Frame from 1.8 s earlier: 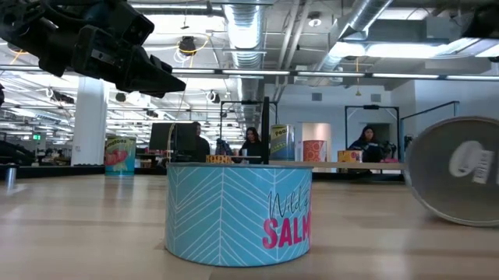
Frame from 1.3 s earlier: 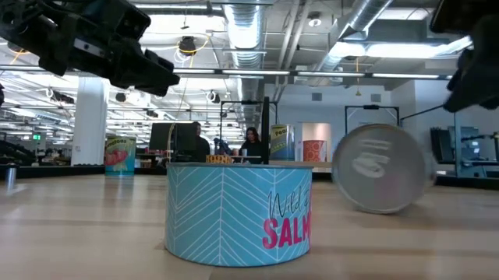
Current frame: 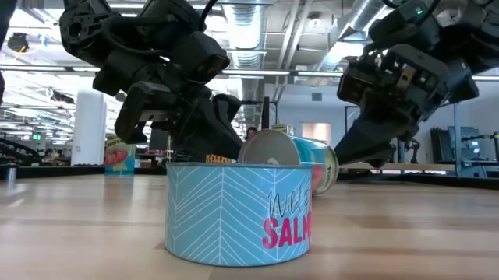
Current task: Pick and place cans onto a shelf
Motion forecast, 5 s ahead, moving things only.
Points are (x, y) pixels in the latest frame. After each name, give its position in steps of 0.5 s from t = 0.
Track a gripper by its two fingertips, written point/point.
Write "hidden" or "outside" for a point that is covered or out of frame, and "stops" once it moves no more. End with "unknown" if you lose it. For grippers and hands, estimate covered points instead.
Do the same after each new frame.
blue and yellow tomato can: (287, 164) (283, 164) (281, 163) (296, 154) (324, 143) (335, 148) (346, 153) (356, 146) (369, 137) (387, 138) (389, 141)
robot's left gripper: (250, 157)/(250, 157) (252, 156)/(252, 156) (253, 155)/(253, 155) (248, 147)/(248, 147) (239, 128)/(239, 128) (238, 129)/(238, 129) (238, 129)/(238, 129) (238, 129)/(238, 129) (238, 131)/(238, 131) stops
robot's right gripper: (335, 152)/(332, 162) (324, 141)/(322, 147) (323, 144)/(323, 144) (323, 123)/(323, 123) (337, 82)/(337, 82) (342, 87)/(341, 89) (387, 117)/(371, 115) (367, 125)/(366, 125) (378, 92)/(378, 92) (381, 112)/(381, 112) (383, 123)/(383, 123)

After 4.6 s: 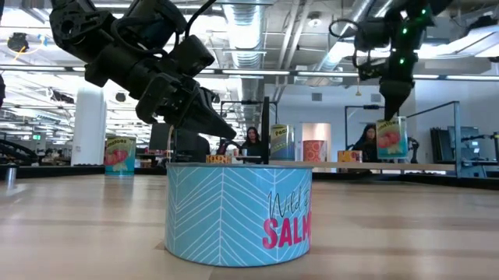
robot's left gripper: (235, 136)/(235, 136) (237, 133)/(237, 133) (237, 133)/(237, 133) (237, 133)/(237, 133) (237, 133)/(237, 133) (236, 135)/(236, 135) (236, 126)/(236, 126) (227, 91)/(227, 91) (204, 123)/(204, 123) (214, 146)/(215, 147) (215, 157)/(215, 162)
robot's right gripper: (385, 118)/(385, 118) (381, 127)/(381, 127) (376, 125)/(377, 125) (378, 125)/(378, 125) (379, 127)/(380, 126) (374, 116)/(377, 115) (348, 71)/(348, 71) (349, 63)/(349, 64) (358, 56)/(358, 56) (357, 67)/(357, 67) (358, 67)/(357, 68)

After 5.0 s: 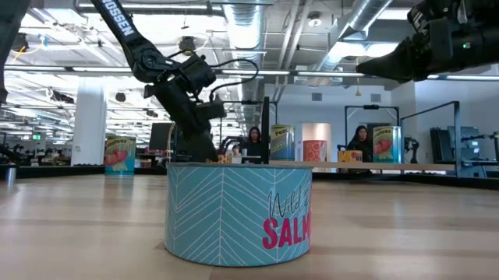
small orange patterned can: (218, 166) (210, 166) (250, 137) (279, 149) (300, 167) (299, 170) (299, 170) (299, 170) (301, 169) (311, 159) (322, 150)
robot's left gripper: (215, 155)/(216, 161) (211, 159)/(211, 159) (234, 124)/(234, 124) (311, 126)/(311, 126) (306, 151)/(306, 151) (299, 88)/(299, 86) (239, 32)/(239, 32) (206, 62)/(206, 62) (207, 68)/(207, 68) stops
robot's right gripper: (358, 68)/(357, 68) (358, 67)/(358, 67) (362, 63)/(362, 63) (367, 59)/(366, 59) (367, 62)/(367, 62) (366, 56)/(366, 57) (340, 63)/(340, 63) (316, 92)/(314, 93) (305, 143)/(301, 137) (304, 162)/(303, 161) (313, 110)/(313, 110)

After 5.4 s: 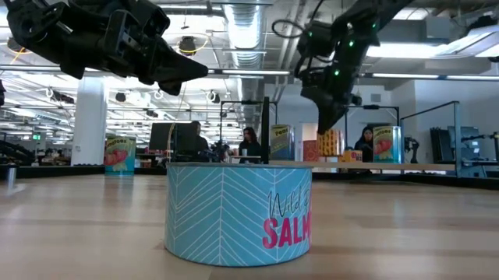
blue and yellow tomato can: (120, 156) (120, 156) (120, 156) (120, 156) (120, 156) (120, 156) (120, 156) (125, 156) (156, 150) (203, 140) (231, 140)
robot's left gripper: (207, 71)/(207, 71) (207, 71)/(207, 71) (207, 75)/(207, 75) (205, 82)/(205, 82) (197, 105)/(197, 105) (146, 126)/(146, 127) (128, 139)/(129, 144) (127, 144)/(127, 145) (144, 122)/(144, 122) (189, 92)/(189, 92) (236, 120)/(236, 120)
robot's right gripper: (319, 132)/(320, 132) (314, 140)/(315, 139) (309, 124)/(314, 123) (293, 82)/(293, 82) (317, 71)/(316, 71) (326, 63)/(325, 64) stops

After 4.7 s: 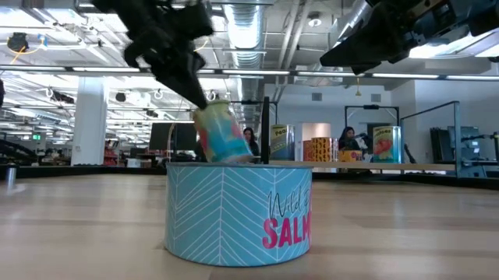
blue and yellow tomato can: (222, 135) (237, 143) (253, 151) (252, 151) (252, 151) (252, 151) (254, 149) (275, 139) (326, 120) (366, 104) (388, 110)
robot's left gripper: (206, 107)/(206, 107) (240, 121)/(240, 121) (240, 118)/(238, 120) (240, 86)/(234, 86) (213, 58)/(212, 57) (205, 58)/(204, 57) (204, 63)/(203, 62) (204, 63)/(203, 63) (202, 67)/(201, 67) stops
robot's right gripper: (324, 62)/(324, 62) (325, 62)/(324, 63) (325, 63)/(324, 64) (325, 63)/(325, 64) (282, 65)/(282, 66) (252, 104)/(255, 103) (248, 129)/(251, 125) (264, 122)/(264, 122) (320, 92)/(320, 92) (362, 71)/(362, 71) (378, 72)/(378, 72)

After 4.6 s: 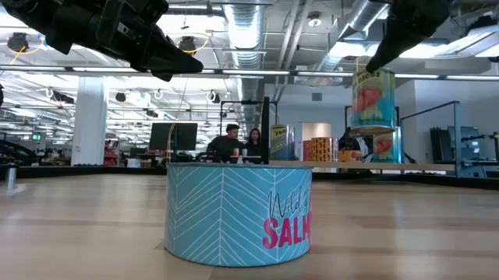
blue and yellow tomato can: (373, 101) (392, 113) (412, 124) (413, 131) (410, 137) (407, 141) stops
robot's right gripper: (367, 71)/(367, 71) (379, 73)/(379, 73) (394, 100)/(394, 99) (396, 107)/(396, 107) (394, 117)/(394, 117) (391, 124)/(391, 124) (388, 125)/(391, 124) (389, 118)/(394, 116) (385, 99)/(389, 99) (356, 59)/(356, 60) (361, 53)/(361, 53)

